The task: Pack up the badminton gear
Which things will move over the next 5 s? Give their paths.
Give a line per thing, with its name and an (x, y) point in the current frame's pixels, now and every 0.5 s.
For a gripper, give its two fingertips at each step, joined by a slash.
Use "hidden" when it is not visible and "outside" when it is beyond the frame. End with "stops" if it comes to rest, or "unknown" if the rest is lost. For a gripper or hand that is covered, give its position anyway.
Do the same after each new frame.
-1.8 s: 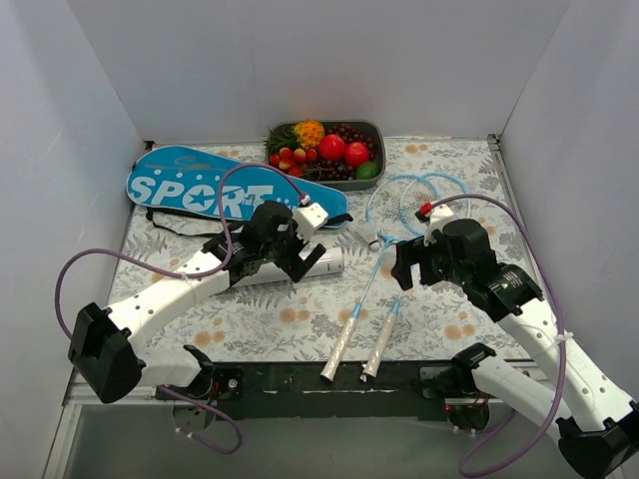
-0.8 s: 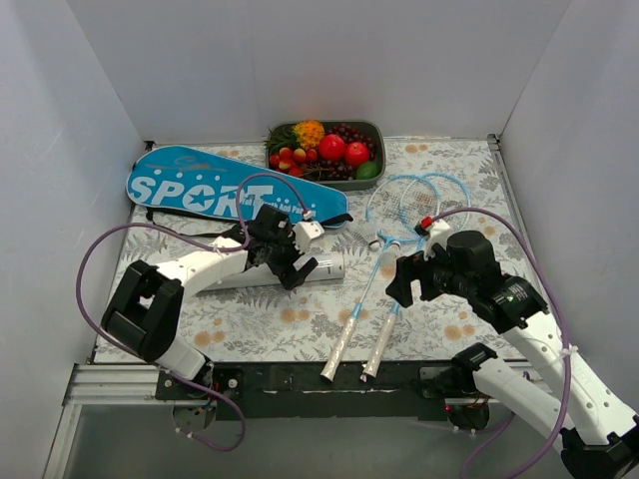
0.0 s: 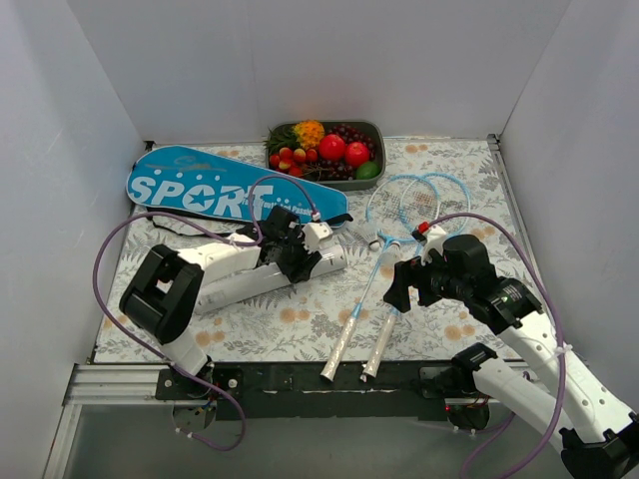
white shuttlecock tube: (271, 278) (277, 283) (279, 295) (279, 298) (279, 301) (279, 302) (279, 303) (280, 304) (279, 308) stops
clear plastic tube lid: (343, 255) (353, 256) (353, 267) (348, 266) (345, 266) (346, 267) (351, 267) (352, 269) (349, 273) stops
robot's left gripper: (299, 265)/(308, 278) (310, 270)/(316, 282) (308, 279)/(314, 293) (305, 277)/(314, 301) (304, 278)/(313, 302) (305, 282)/(313, 305) (309, 279)/(316, 301) (311, 281)/(317, 303) (308, 288)/(313, 310) stops
robot's right gripper: (384, 296)/(410, 284) (377, 291)/(400, 278) (365, 283)/(379, 265) (351, 280)/(359, 265) (338, 279)/(344, 269) (341, 274)/(341, 274) (348, 270)/(348, 270) (352, 274)/(352, 274) (350, 278)/(351, 275) (344, 281)/(347, 273) (341, 280)/(342, 277)

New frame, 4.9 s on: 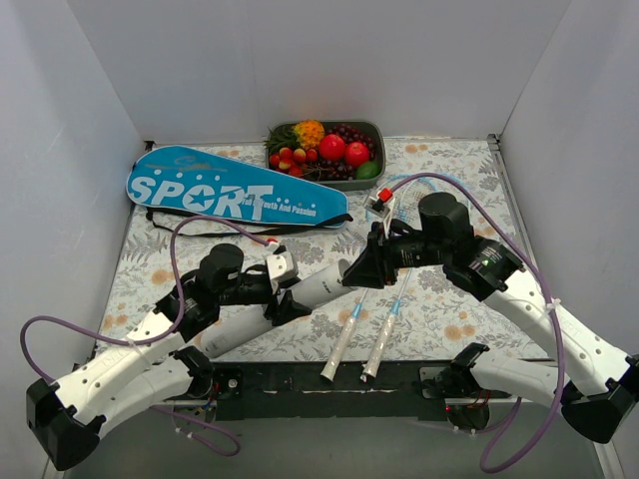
clear plastic tube lid: (347, 273) (347, 274) (361, 271) (407, 269) (451, 279) (455, 281) stops
robot's right gripper: (341, 280)/(343, 276) (343, 281)/(343, 281) (354, 284)/(354, 284) (425, 246)/(425, 246) (460, 275)/(460, 275) (461, 275)/(466, 278) (451, 218)/(468, 225) (381, 240)/(398, 235) (387, 262)/(405, 249) (392, 258)/(407, 245) (388, 257)/(400, 247)

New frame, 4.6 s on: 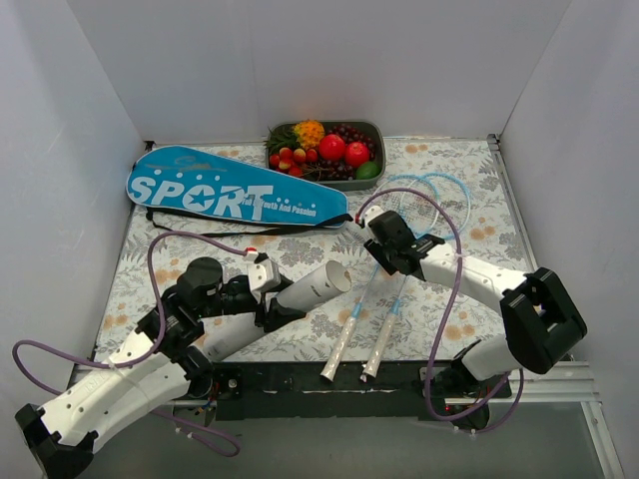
white shuttlecock: hidden hidden hidden (385, 228) (368, 238) (360, 263) (354, 272) (347, 280) hidden hidden hidden
robot's right gripper: (392, 260)/(407, 247) (388, 257)/(398, 249) (402, 247)/(402, 247) (398, 226)/(398, 226) (371, 228)/(371, 228) (370, 269)/(370, 269) (364, 284)/(364, 284) (344, 287)/(344, 287) (325, 295)/(325, 295) (322, 303)/(327, 297) (342, 251)/(359, 239)

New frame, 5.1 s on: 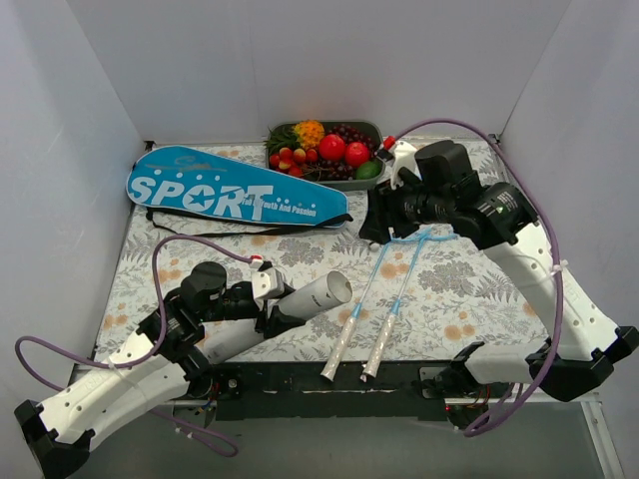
white shuttlecock: (366, 237) (366, 237) (366, 237) (366, 237) (371, 245) (373, 249) (372, 254) (381, 234) (386, 234) (379, 260) (369, 272)
robot's right gripper: (358, 234)/(377, 224) (366, 226)/(387, 214) (352, 220)/(368, 205) (350, 228)/(362, 214) (358, 247)/(370, 235) (368, 243)/(376, 235) (370, 248)/(370, 248) (375, 226)/(375, 226) (388, 228)/(388, 228) (385, 261)/(385, 261) (376, 267)/(376, 267)

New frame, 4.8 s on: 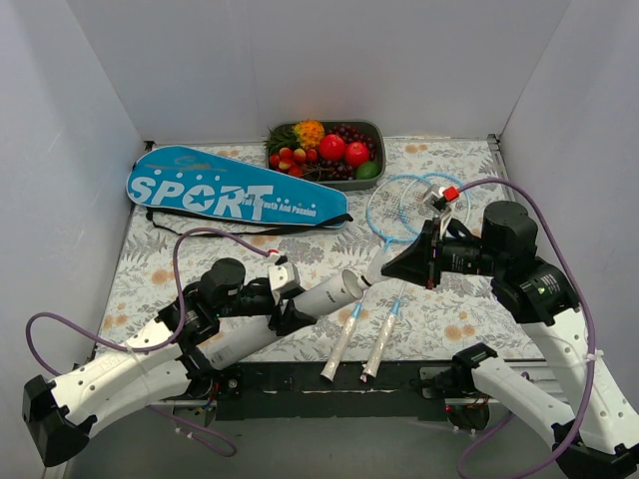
white shuttlecock: (375, 269) (358, 276) hidden hidden hidden hidden hidden hidden hidden hidden hidden
robot's right gripper: (381, 268)/(381, 268) (352, 279)/(352, 279) (332, 292)/(332, 292) (315, 305)/(315, 304) (332, 287)/(340, 273) (379, 247)/(405, 235) (442, 253)/(467, 259) (464, 264)/(486, 277) (463, 272)/(477, 280) (462, 275)/(473, 281) (462, 278)/(464, 279)

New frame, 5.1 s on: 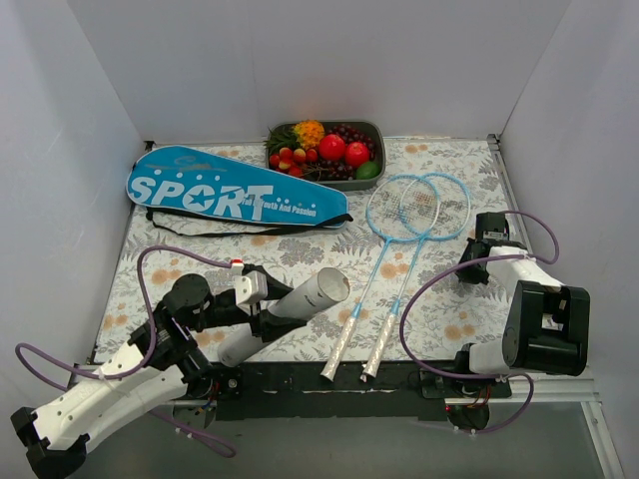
clear plastic tube lid: (456, 282) (440, 267) (411, 242) (384, 250) (361, 267) (356, 277) (352, 286) (348, 296) (348, 304) (345, 301) (342, 295)
robot's left gripper: (303, 296)/(308, 321) (305, 297)/(310, 321) (310, 301)/(314, 324) (314, 302)/(317, 325) (316, 301)/(319, 324) (316, 300)/(319, 323) (316, 302)/(318, 325) (314, 305)/(316, 328) stops
robot's right gripper: (463, 279)/(463, 279) (448, 265)/(448, 265) (416, 232)/(416, 232) (386, 240)/(386, 240) (360, 273)/(360, 273) (352, 291)/(352, 291) (345, 297)/(345, 297) (341, 307)/(341, 307) (339, 319)/(340, 316) (337, 318)/(338, 312) (335, 307)/(337, 300)

